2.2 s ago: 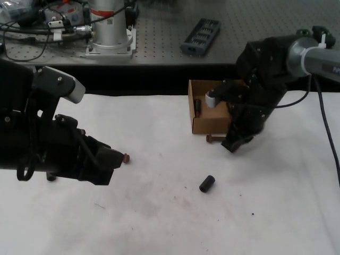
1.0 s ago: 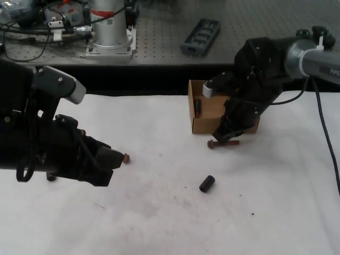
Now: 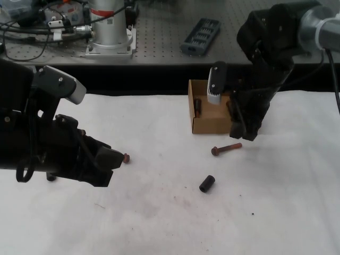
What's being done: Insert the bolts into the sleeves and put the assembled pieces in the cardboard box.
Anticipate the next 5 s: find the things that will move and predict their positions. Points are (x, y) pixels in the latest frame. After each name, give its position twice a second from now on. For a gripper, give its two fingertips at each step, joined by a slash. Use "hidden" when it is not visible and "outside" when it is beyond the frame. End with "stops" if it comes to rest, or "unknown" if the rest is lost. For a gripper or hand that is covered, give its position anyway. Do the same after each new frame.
copper-colored bolt: (226, 149) (226, 149) (226, 149) (227, 150) (230, 155) (229, 155) (219, 154) (192, 125) (168, 156) (143, 187) (119, 217)
robot's left gripper: (107, 154)/(117, 160) (107, 154)/(117, 160) (107, 154)/(117, 160) (107, 154)/(117, 160) (106, 155)/(117, 161) (106, 155)/(117, 161) (106, 155)/(117, 161) (74, 145)/(86, 151) (40, 122)/(55, 125) (26, 142)/(42, 143) (23, 159)/(38, 156)
robot's right gripper: (235, 133)/(236, 120) (232, 144)/(232, 131) (229, 151)/(229, 139) (226, 150)/(227, 138) (231, 160)/(232, 149) (230, 157)/(230, 155) (216, 152)/(217, 150) (183, 132)/(184, 131) (138, 178)/(140, 177) (122, 195)/(126, 192) (141, 196)/(153, 186)

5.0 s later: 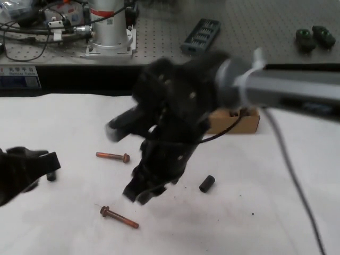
copper-colored bolt: (119, 217) (119, 217) (119, 217) (119, 217) (119, 217) (121, 216) (126, 214) (131, 206) (130, 154) (122, 135) (116, 123)
robot's left gripper: (23, 159)/(38, 156) (97, 198)/(108, 189) (122, 211)/(133, 200) (117, 226)/(126, 214) (96, 224)/(104, 212) (104, 219)/(112, 206) (121, 219)/(129, 208) (128, 213)/(131, 209) (127, 158)/(131, 155) (123, 146)/(126, 145) (116, 119)/(119, 119)
robot's right gripper: (141, 196)/(153, 186) (211, 200)/(225, 191) (248, 186)/(264, 177) (267, 168)/(285, 162) (269, 205)/(285, 199) (262, 193)/(278, 188) (260, 189)/(275, 185) (260, 191)/(276, 187) (249, 178)/(265, 182) (222, 183)/(240, 196) (204, 170)/(220, 182)

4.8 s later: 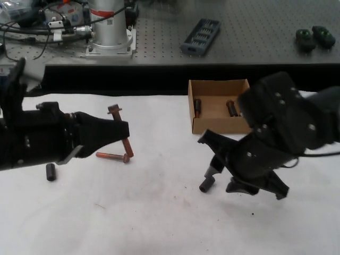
copper-colored bolt: (121, 131) (110, 110) (104, 108) (126, 123) (148, 137) (167, 149) (174, 150) (181, 152) (185, 150) (174, 147) (169, 152)
black sleeve: (207, 184) (207, 184) (209, 185) (212, 193) (216, 202) (217, 207) (212, 203) (206, 198) (200, 192) (198, 189) (198, 193)
robot's left gripper: (120, 130)/(123, 130) (109, 111)/(112, 111) (103, 109)/(106, 108) (104, 115)/(107, 115) (113, 116)/(116, 115) (174, 154)/(177, 154) (185, 150)/(187, 152) (187, 155)/(189, 156) (185, 150)/(187, 152) (173, 148)/(176, 150) (169, 153)/(171, 154)
robot's right gripper: (212, 173)/(229, 186) (199, 175)/(214, 186) (206, 186)/(211, 189) (214, 181)/(220, 182) (220, 161)/(224, 160) (221, 231)/(223, 226) (218, 229)/(219, 223) (215, 219)/(216, 213) (199, 197)/(201, 193) (199, 196)/(200, 191) (198, 201)/(199, 197)

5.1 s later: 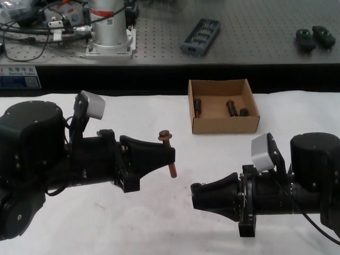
copper-colored bolt: (169, 154) (172, 160) (179, 171) (177, 165) (175, 165) (176, 162) (176, 161) (176, 161) (175, 161) (175, 162) (177, 168)
black sleeve: (198, 194) (183, 205) (180, 196) (181, 201) (180, 200) (181, 200) (181, 200) (181, 197) (182, 194) (183, 189) (180, 179)
robot's left gripper: (169, 154)/(171, 156) (171, 158)/(173, 160) (180, 171)/(182, 172) (177, 166)/(179, 167) (175, 164)/(177, 165) (176, 162)/(178, 164) (176, 161)/(179, 163) (176, 165)/(178, 166) (174, 161)/(177, 163) stops
robot's right gripper: (198, 201)/(199, 197) (184, 214)/(185, 209) (180, 202)/(181, 198) (182, 208)/(183, 203) (181, 206)/(182, 201) (182, 207)/(183, 203) (182, 207)/(183, 203) (181, 203)/(182, 199) (185, 195)/(186, 191) (182, 191)/(184, 187) (178, 179)/(179, 176)

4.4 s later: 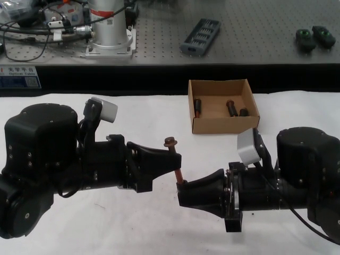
copper-colored bolt: (175, 161) (176, 167) (178, 172) (194, 121) (207, 101) (216, 110) hidden hidden hidden hidden (225, 113)
black sleeve: (183, 191) (181, 181) (178, 172) (195, 118) (208, 98) (215, 108) hidden hidden hidden hidden (225, 110)
copper-colored bolt: hidden hidden hidden (113, 157) (113, 157) (113, 157) (113, 157) (113, 157) (117, 157) (120, 157) (123, 157)
robot's left gripper: (174, 163)/(176, 164) (173, 162)/(176, 164) (174, 164)/(178, 166) (134, 129)/(152, 133) (62, 116)/(86, 121) (26, 123)/(55, 127) (17, 133)/(49, 137) outside/(0, 121) outside outside outside
robot's right gripper: (184, 195)/(185, 191) (178, 179)/(179, 175) (178, 174)/(179, 171) (197, 124)/(200, 123) (208, 79)/(212, 80) (208, 90)/(227, 91) (172, 87)/(189, 81) (125, 139)/(138, 128) (108, 148)/(121, 136) (119, 159)/(123, 155) (130, 157)/(134, 153)

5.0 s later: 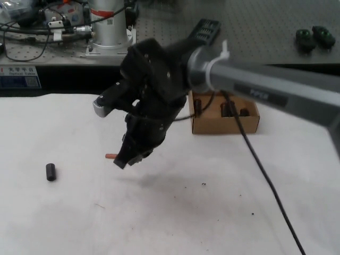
copper-colored bolt: (123, 157) (126, 190) (130, 223) (132, 249) stops
robot's left gripper: outside outside outside outside/(2, 180) outside outside outside/(2, 130) (16, 134)/(42, 133) (34, 158)/(60, 154) (46, 164)/(69, 159) (41, 125)/(45, 124)
robot's right gripper: (130, 157)/(134, 153) (135, 211)/(136, 206) (132, 242)/(136, 228) (129, 203)/(136, 191) (75, 160)/(91, 156) (63, 169)/(79, 164) (176, 122)/(186, 118) (260, 154)/(276, 149) (272, 190)/(294, 185) (268, 183)/(290, 178) (269, 180)/(290, 175)

